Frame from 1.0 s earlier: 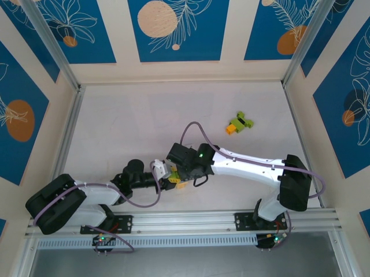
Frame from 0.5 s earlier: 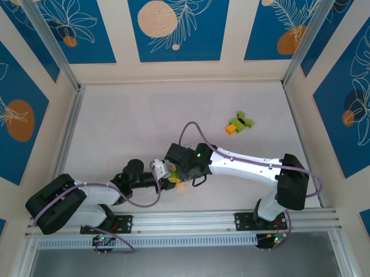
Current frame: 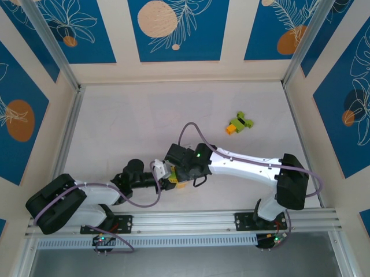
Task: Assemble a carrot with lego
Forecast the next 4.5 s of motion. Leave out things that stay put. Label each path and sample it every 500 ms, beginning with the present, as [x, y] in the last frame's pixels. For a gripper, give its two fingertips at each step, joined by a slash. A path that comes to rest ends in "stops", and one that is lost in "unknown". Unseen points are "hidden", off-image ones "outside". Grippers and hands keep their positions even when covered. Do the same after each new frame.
lego carrot with blue brick: [180, 179] [182, 172] [180, 151] [174, 130] [171, 128] [167, 125] stops
robot's left gripper: [178, 172]/[180, 179] [180, 171]/[182, 177] [177, 145]/[180, 150] [173, 124]/[177, 125] [166, 118]/[171, 118] [163, 120]/[170, 119] [156, 122]/[168, 120] [104, 127]/[124, 126] [104, 135]/[123, 133] [110, 132]/[129, 133]
robot's right gripper: [182, 175]/[194, 171] [187, 167]/[204, 161] [208, 143]/[226, 138] [208, 148]/[225, 143] [210, 154]/[226, 150] [210, 157]/[226, 153] [210, 158]/[226, 153] [229, 141]/[247, 141] [240, 141]/[258, 143] [236, 133]/[254, 134]

